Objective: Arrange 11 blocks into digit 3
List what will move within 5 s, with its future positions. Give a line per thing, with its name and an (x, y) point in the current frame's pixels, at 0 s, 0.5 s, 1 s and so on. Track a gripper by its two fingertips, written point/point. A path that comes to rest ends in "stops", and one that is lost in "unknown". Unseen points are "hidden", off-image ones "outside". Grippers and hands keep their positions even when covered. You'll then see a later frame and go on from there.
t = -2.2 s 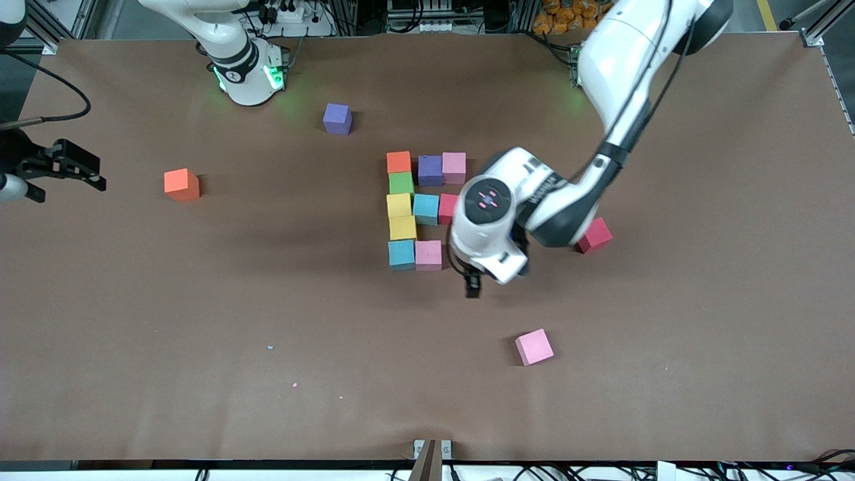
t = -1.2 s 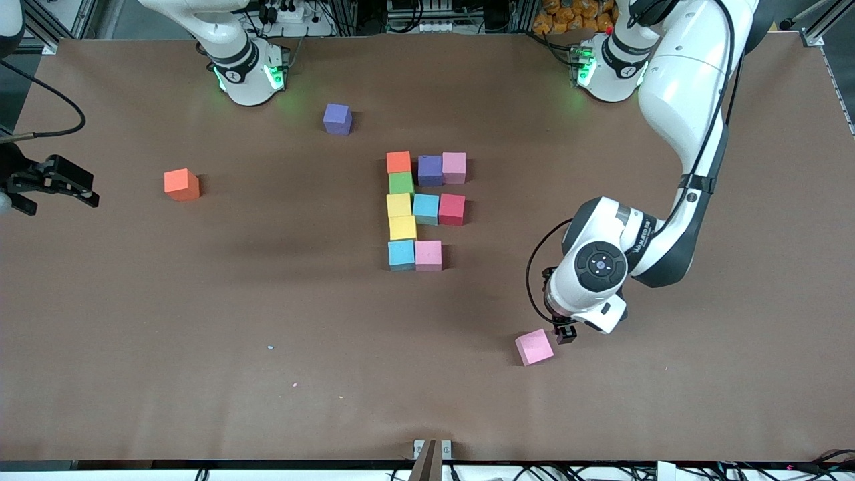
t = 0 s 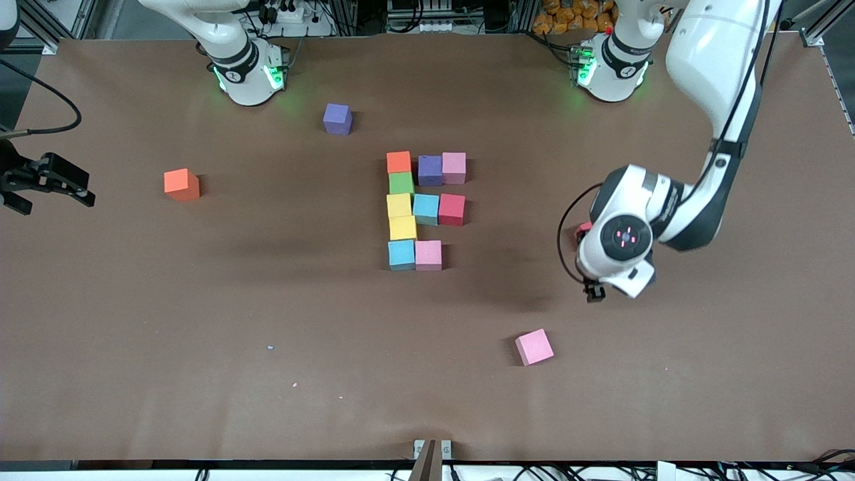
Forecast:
red block: (594, 235) (592, 236) (592, 237) (592, 237) (592, 235) (567, 250) (525, 264) (494, 266) (473, 258) (457, 252) (456, 251)
robot's left gripper: (588, 290)/(580, 252) (601, 262)/(593, 228) (600, 253)/(593, 219) (599, 248)/(592, 215) (595, 245)/(590, 223) (578, 259)/(573, 240) (526, 273)/(521, 254) (487, 277)/(484, 257) (466, 267)/(464, 248) (458, 259)/(457, 240) (458, 259)/(457, 240)

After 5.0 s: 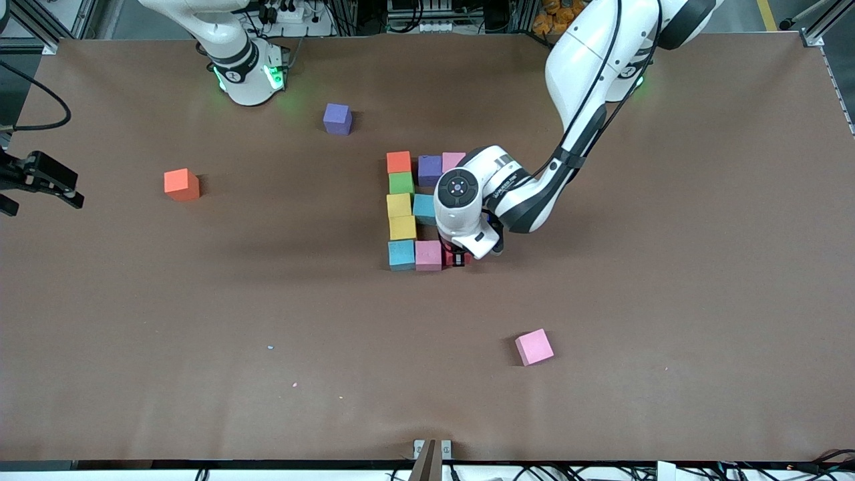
robot's left gripper: (458, 259)/(457, 240) (456, 259)/(455, 240) (454, 260)/(454, 241) (451, 265)/(450, 234) (446, 260)/(446, 226) (454, 257)/(455, 221) (487, 258)/(496, 220) (541, 264)/(559, 224) (591, 261)/(622, 225) (632, 255)/(671, 224) (677, 231)/(727, 210)

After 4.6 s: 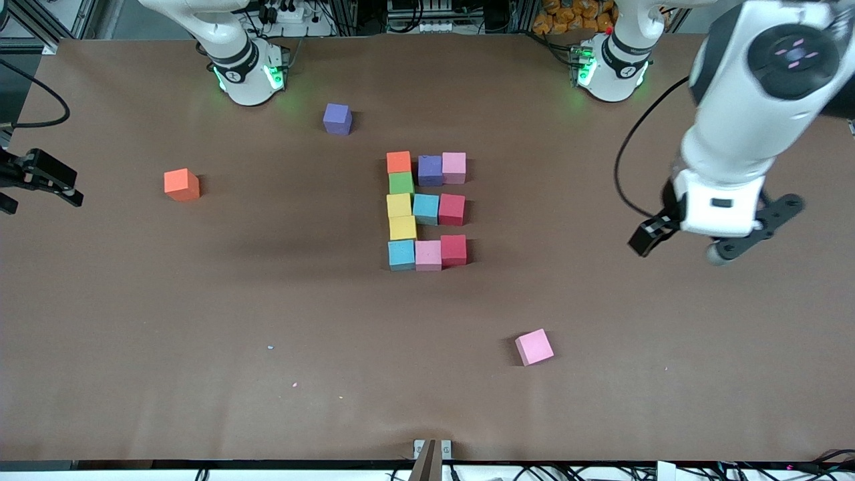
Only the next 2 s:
robot's left gripper: (643, 252)/(684, 223) (680, 225)/(733, 209) (694, 208)/(755, 204) (720, 197)/(781, 190) (728, 196)/(787, 189)

